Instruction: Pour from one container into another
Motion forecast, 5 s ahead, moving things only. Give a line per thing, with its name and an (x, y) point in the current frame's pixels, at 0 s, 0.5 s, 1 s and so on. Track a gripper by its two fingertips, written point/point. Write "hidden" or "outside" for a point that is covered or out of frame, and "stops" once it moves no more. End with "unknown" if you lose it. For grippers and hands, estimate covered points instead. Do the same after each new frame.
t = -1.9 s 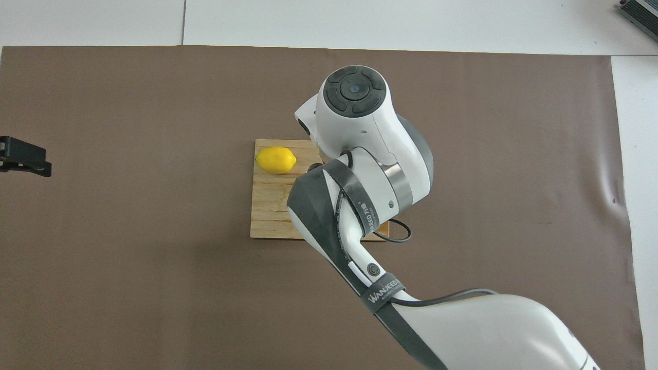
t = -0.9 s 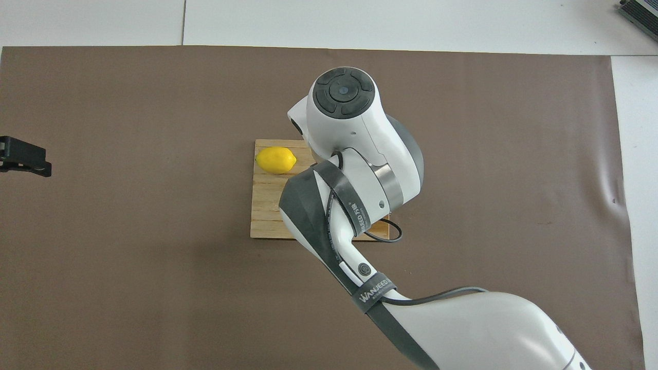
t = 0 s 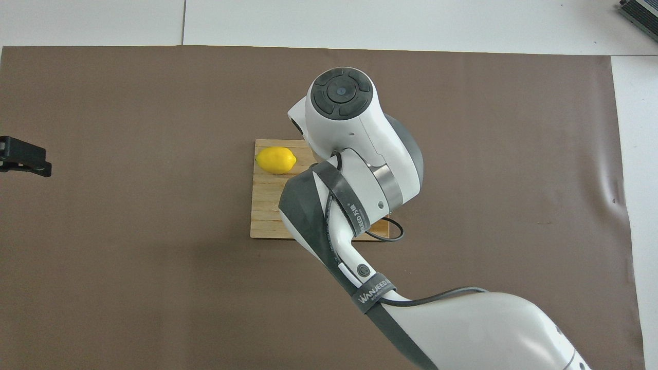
small clear glass: hidden hidden hidden hidden hidden (392, 119) (451, 128) (499, 151) (515, 180) stops
robot's right gripper: (337, 160)/(335, 181) (332, 160)/(330, 181) (329, 162)/(327, 183) (331, 160)/(329, 181) (337, 149)/(334, 170) (385, 118)/(382, 139) (460, 116)/(462, 137) (496, 143)/(501, 163) (507, 171)/(512, 190) (512, 180)/(516, 199) (513, 172)/(515, 191)

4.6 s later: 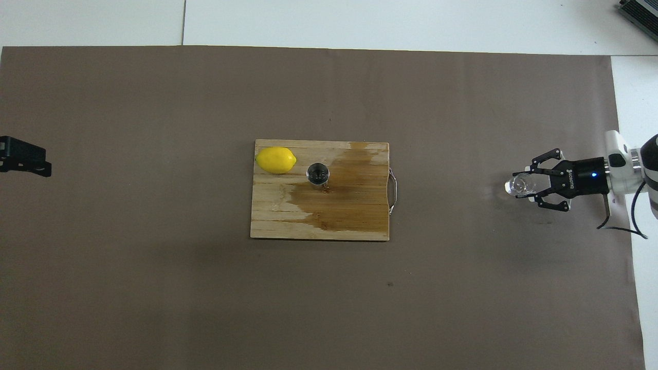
robot's right gripper: (513, 175)/(516, 194) (512, 172)/(514, 191) (513, 162)/(516, 197) (518, 148)/(520, 185) (510, 135)/(507, 173) (497, 129)/(482, 161) (514, 131)/(486, 153) (551, 125)/(508, 134) (597, 147)/(544, 142) (624, 169)/(571, 160) (628, 159)/(572, 152)

